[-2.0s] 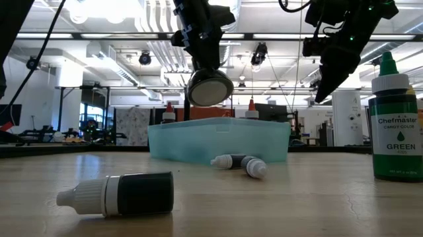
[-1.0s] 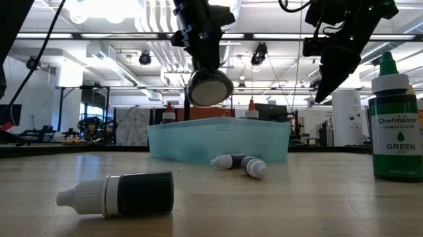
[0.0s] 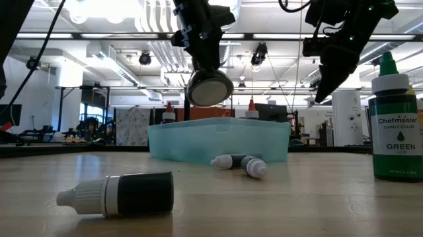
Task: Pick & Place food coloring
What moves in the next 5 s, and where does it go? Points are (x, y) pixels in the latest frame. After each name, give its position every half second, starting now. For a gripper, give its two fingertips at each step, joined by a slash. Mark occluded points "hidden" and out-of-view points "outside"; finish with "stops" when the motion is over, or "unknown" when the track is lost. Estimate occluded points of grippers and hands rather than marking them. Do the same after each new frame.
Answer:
robot's left gripper: (211, 70)/(217, 69) (221, 65)/(228, 63) (235, 38)/(239, 36) outside outside (78, 42)/outside (145, 29)/outside outside (104, 73)/(88, 37) (95, 146)/(85, 134) (100, 140)/(85, 130)

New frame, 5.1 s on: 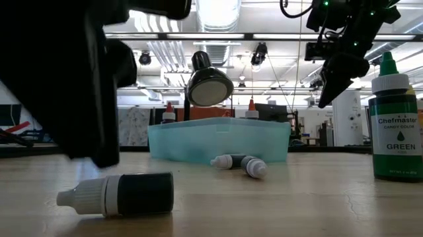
small dark dropper bottle with white cap: (116, 194) (116, 194) (143, 196) (165, 195) (188, 194) (202, 193) (214, 195) (216, 196) (218, 195) (224, 194) (230, 192)
robot's left gripper: (98, 155)/(82, 149) (93, 191)/(77, 196) (106, 204)/(99, 209) (135, 197)/(134, 199) (167, 177)/(172, 182) (181, 183)/(183, 191) (176, 191)/(177, 197) (183, 194)/(185, 195) (181, 196)/(184, 197) (181, 196)/(183, 197) (196, 190)/(202, 190)
robot's right gripper: (320, 108)/(320, 108) (323, 111)/(323, 111) (323, 111)/(323, 111) (323, 111)/(323, 111) (323, 111)/(323, 111) (323, 111)/(323, 111) (326, 113)/(326, 112) stops

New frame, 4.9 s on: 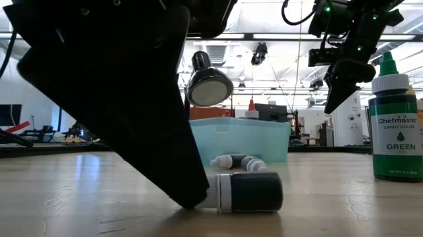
robot's left gripper: (195, 190)/(199, 191) (200, 187)/(208, 190) (220, 199)/(230, 207) (196, 212)/(197, 215) outside outside outside outside outside outside (22, 126)/(41, 124)

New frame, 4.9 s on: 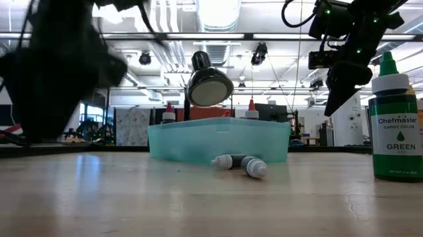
small dark dropper bottle with white cap: hidden hidden hidden hidden hidden hidden hidden hidden hidden (29, 119) (119, 121)
robot's left gripper: (33, 142)/(47, 143) outside outside outside outside outside outside outside outside (62, 93)/(64, 92) (180, 93)/(181, 93)
robot's right gripper: (327, 117)/(327, 117) (317, 113)/(317, 113) stops

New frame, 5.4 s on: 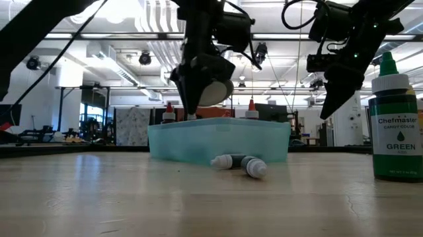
robot's left gripper: (188, 116)/(189, 116) (187, 125)/(187, 125) (187, 135)/(188, 135) (186, 139)/(187, 140) (186, 139)/(189, 140) (198, 99)/(202, 100) (194, 63)/(200, 62) (184, 54)/(188, 52) (150, 76)/(148, 73) (203, 124)/(209, 120) (209, 142)/(218, 140)

